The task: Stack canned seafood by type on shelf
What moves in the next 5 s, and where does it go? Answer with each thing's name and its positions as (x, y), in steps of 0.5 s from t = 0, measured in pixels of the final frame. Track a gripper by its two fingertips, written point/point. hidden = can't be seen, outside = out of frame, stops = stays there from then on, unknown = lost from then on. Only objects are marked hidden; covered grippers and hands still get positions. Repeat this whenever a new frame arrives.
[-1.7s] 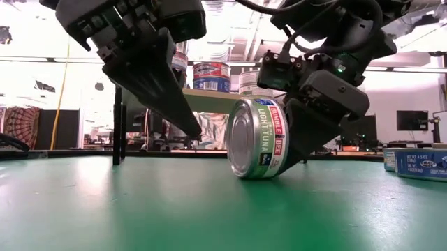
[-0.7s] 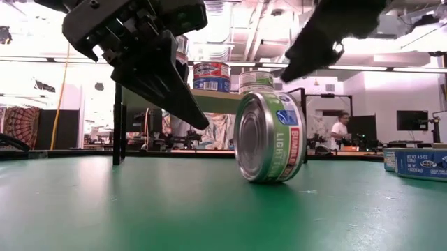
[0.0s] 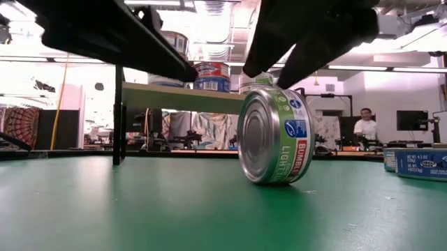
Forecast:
green light tuna can: (275, 136) (268, 137) (262, 137) (256, 138) (264, 108) (272, 50) (262, 38) (257, 56) (255, 61) stops
robot's left gripper: (197, 72)/(186, 69) (152, 50)/(121, 39) (119, 78)/(75, 77) (119, 74)/(73, 71) outside (109, 36)/(87, 23) (125, 37)/(114, 31) (136, 46)/(131, 44) (135, 54)/(129, 52) stops
robot's right gripper: (252, 76)/(280, 88) (244, 53)/(283, 69) (238, 119)/(280, 123) (237, 142)/(273, 139) (254, 136)/(270, 132) (252, 29)/(257, 22) (259, 41)/(261, 32) (250, 64)/(251, 55) (249, 66)/(249, 56) (256, 66)/(256, 53) (258, 65)/(259, 54)

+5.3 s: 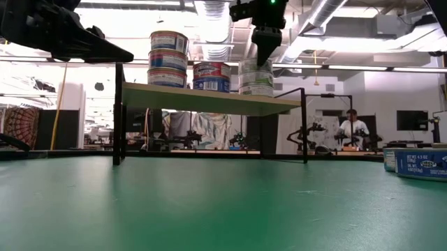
blue albacore tuna can: hidden hidden hidden hidden (3, 162) (107, 160) (145, 159) (155, 146) (176, 160) (181, 164) (176, 158)
robot's left gripper: (134, 52)/(126, 49) (132, 55)/(123, 51) (90, 48)/(56, 33) outside outside (128, 88)/(112, 87) (142, 107)/(138, 107) (140, 140)/(135, 156) (133, 155)/(126, 171) (133, 105)/(118, 107) (136, 166)/(120, 173)
robot's right gripper: (261, 65)/(262, 54) (261, 56)/(264, 46) (223, 88)/(226, 92) (203, 86)/(220, 89) (208, 89)/(222, 88) (210, 100)/(224, 97) (202, 106)/(219, 107) (209, 101)/(225, 104) (210, 100)/(228, 105) (213, 110)/(225, 114) (234, 152)/(241, 151)

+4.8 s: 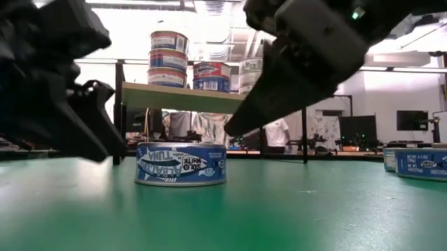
blue albacore tuna can: (181, 164) (170, 148) (158, 132) (151, 122) (159, 130) (165, 136) (166, 136) (166, 136) (166, 136) (166, 136) (192, 135)
robot's left gripper: (127, 148)/(110, 153) (150, 163)/(135, 169) (150, 168)/(134, 173) (149, 168)/(134, 172) (135, 165)/(117, 170) (131, 165)/(106, 172) (121, 161)/(94, 166) (110, 145)/(80, 148) (150, 117)/(140, 129) (158, 111)/(145, 118) (167, 100)/(158, 103)
robot's right gripper: (231, 132)/(239, 131) (222, 155)/(231, 155) (186, 118)/(200, 128) (161, 77)/(177, 94) (164, 85)/(180, 100) (163, 87)/(179, 101) (161, 60)/(178, 74) (210, 62)/(223, 78) (211, 105)/(227, 112) (201, 106)/(217, 110) (195, 117)/(208, 119)

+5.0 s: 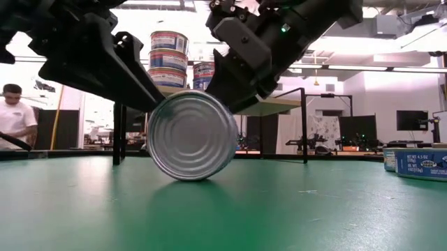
blue albacore tuna can: (192, 135) (193, 135) (207, 136) (207, 135) (206, 135) (235, 126) (243, 96) (225, 57) (214, 41) (213, 50) (211, 51)
robot's left gripper: (167, 100)/(158, 103) (163, 104)/(149, 106) (158, 104)/(143, 106) (143, 113)/(124, 115) (141, 95)/(122, 91) (149, 96)/(134, 98) (125, 115)/(91, 114) (98, 69)/(34, 54) (98, 73)/(35, 58) (115, 86)/(69, 84) (113, 87)/(66, 83)
robot's right gripper: (195, 117)/(208, 119) (202, 82)/(214, 87) (202, 53)/(211, 66) (204, 88)/(208, 97) (212, 127)/(214, 128) (233, 132)/(231, 130) (261, 92)/(258, 87) (221, 26)/(223, 16) (217, 41)/(219, 31) (211, 50)/(212, 41) (209, 53)/(212, 40)

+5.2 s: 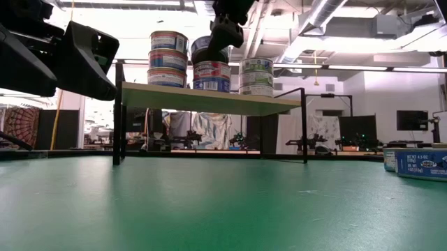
blue and pink salmon can: hidden hidden hidden hidden hidden hidden hidden hidden (92, 158) (110, 158) (160, 156)
robot's left gripper: (111, 87)/(64, 83) (114, 88)/(70, 83) (112, 97)/(68, 95) (81, 85)/(25, 72) outside outside outside (8, 97)/outside (38, 128)/outside (62, 175)/(32, 181) (128, 155)/(113, 158)
robot's right gripper: (209, 54)/(213, 40) (214, 54)/(217, 42) (212, 43)/(216, 33) (229, 95)/(238, 86) (224, 72)/(236, 76) (215, 86)/(228, 84) (205, 80)/(219, 78) (202, 93)/(208, 99) (186, 131)/(193, 135) (176, 120)/(186, 128) (205, 149)/(211, 151)

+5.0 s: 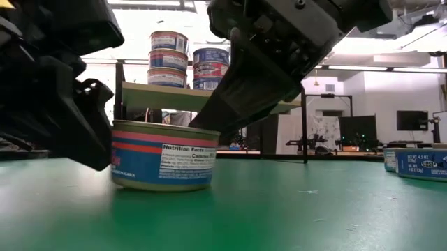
blue and pink salmon can: (164, 155) (184, 140) (199, 135) (199, 135) (195, 134) (193, 135) (188, 131) (167, 102) (150, 28) (153, 7) (165, 12)
robot's left gripper: (129, 154)/(115, 158) (151, 134)/(139, 134) (171, 110)/(162, 106) (171, 116)/(162, 111) (171, 125)/(163, 115) (176, 128)/(170, 107) (183, 126)/(181, 117) (169, 90)/(162, 80) outside outside (172, 11)/outside
robot's right gripper: (207, 150)/(212, 151) (225, 161)/(225, 158) (236, 175)/(234, 167) (228, 164)/(228, 157) (220, 124)/(224, 124) (199, 102)/(211, 110) (195, 96)/(208, 106) outside/(230, 19) (238, 57)/(246, 68) (235, 52)/(243, 64) (237, 50)/(244, 63)

